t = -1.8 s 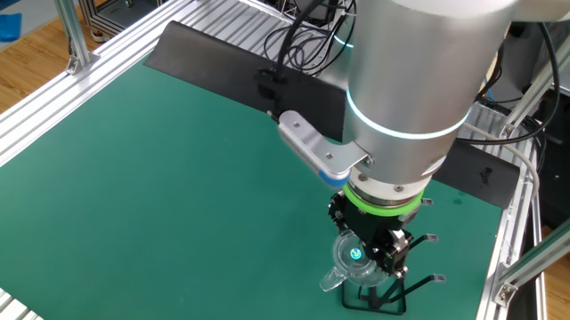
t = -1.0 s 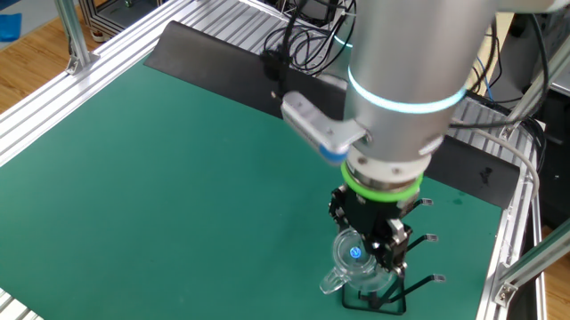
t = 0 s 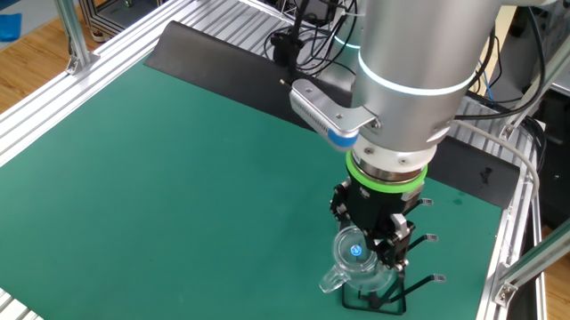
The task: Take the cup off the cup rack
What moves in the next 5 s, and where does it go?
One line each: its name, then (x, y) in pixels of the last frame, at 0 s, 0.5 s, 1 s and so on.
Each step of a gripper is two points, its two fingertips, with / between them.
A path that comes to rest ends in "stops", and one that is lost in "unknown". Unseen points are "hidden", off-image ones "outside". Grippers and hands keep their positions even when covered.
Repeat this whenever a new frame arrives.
clear plastic cup with handle: (360, 261) (352, 259) (346, 257) (334, 253) (327, 255) (323, 256) stops
gripper: (381, 265)/(348, 232) (376, 262)/(342, 229) (366, 261)/(331, 228) (357, 256)/(321, 224) (349, 257)/(312, 225) (348, 260)/(310, 228) (345, 257)/(306, 226) (345, 258)/(306, 227) (344, 260)/(307, 227) stops

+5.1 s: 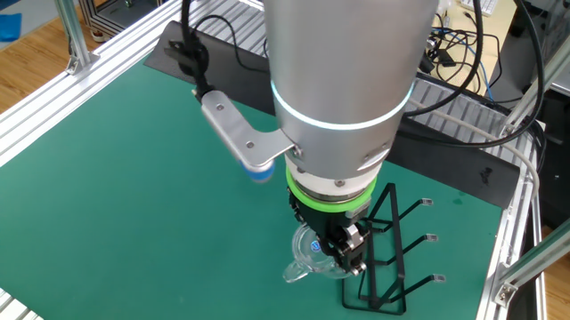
clear plastic cup with handle: (321, 254) (314, 254) (297, 257) (282, 263) (274, 265) (268, 263) (264, 262) (258, 265) (253, 268) stops
gripper: (341, 262)/(310, 224) (332, 261)/(300, 224) (312, 266)/(280, 231) (296, 271)/(263, 237) (294, 276)/(262, 243) (280, 270)/(249, 239) (279, 270)/(249, 240) (269, 274)/(239, 245) (266, 272)/(236, 245) (263, 277)/(234, 249) (262, 277)/(234, 249)

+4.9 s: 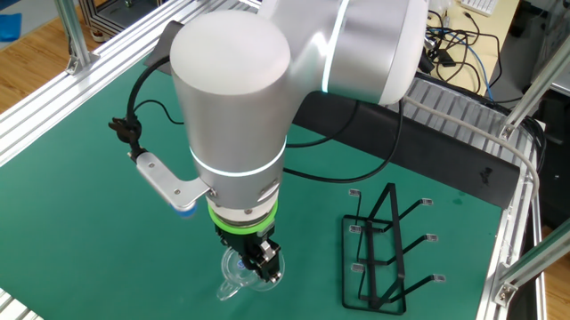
clear plastic cup with handle: (251, 268) (251, 269) (252, 269) (254, 269) (255, 269) (267, 261) stops
gripper: (263, 276)/(234, 248) (263, 277)/(235, 249) (265, 277)/(237, 249) (265, 277)/(238, 249) (265, 277)/(238, 249) (267, 279)/(236, 247) (267, 278)/(236, 247) (262, 276)/(240, 254) (247, 266)/(242, 261) (237, 264)/(237, 264) (231, 263)/(231, 263)

